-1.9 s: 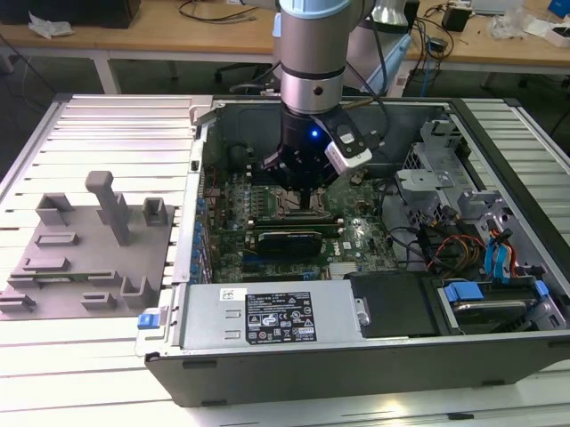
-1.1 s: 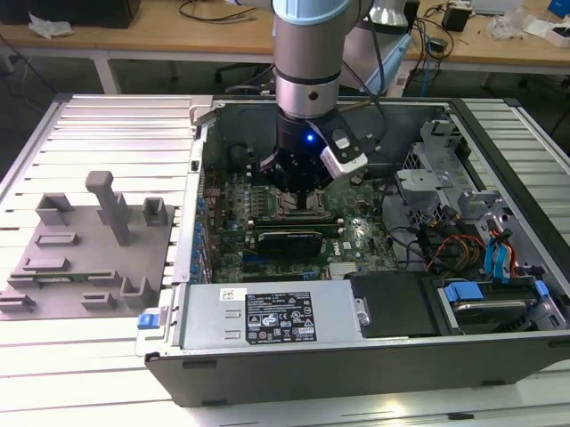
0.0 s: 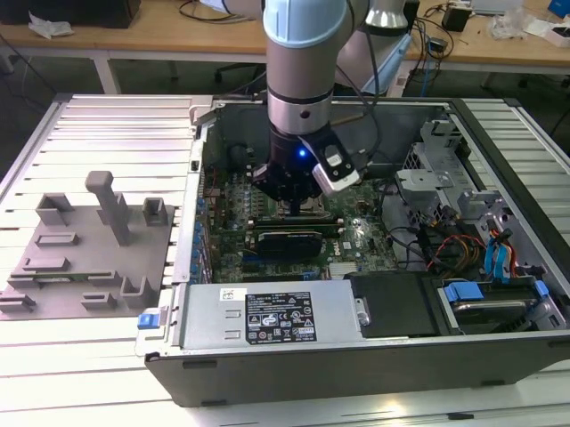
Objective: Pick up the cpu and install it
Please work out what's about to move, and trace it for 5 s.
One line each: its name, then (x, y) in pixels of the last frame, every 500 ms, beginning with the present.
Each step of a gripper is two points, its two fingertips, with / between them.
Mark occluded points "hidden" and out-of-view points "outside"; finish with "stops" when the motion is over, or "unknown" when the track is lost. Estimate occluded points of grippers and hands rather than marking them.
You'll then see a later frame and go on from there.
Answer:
gripper: (294, 213)/(294, 213) (292, 213)/(291, 213) (289, 215)/(289, 215) (285, 215)/(285, 216) (284, 215)/(283, 215) (283, 216)/(283, 216) (282, 217)/(282, 217) stops

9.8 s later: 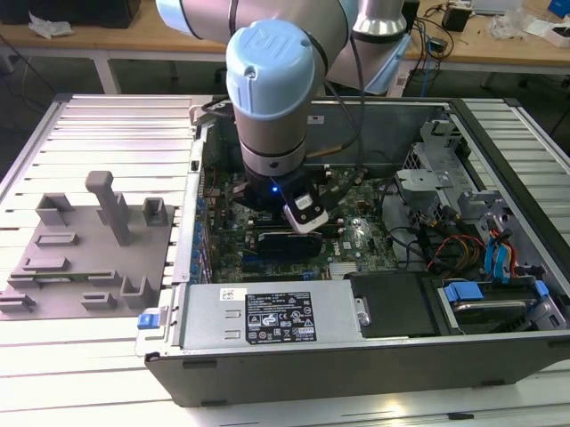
gripper: (277, 217)/(277, 217) (276, 216)/(275, 216) (276, 215)/(276, 215) (275, 215)/(274, 215) (274, 216)/(274, 216) (275, 212)/(274, 212) (275, 206)/(275, 206) (276, 205)/(275, 205) (281, 206)/(280, 206) (290, 202)/(289, 202) (292, 193)/(291, 193)

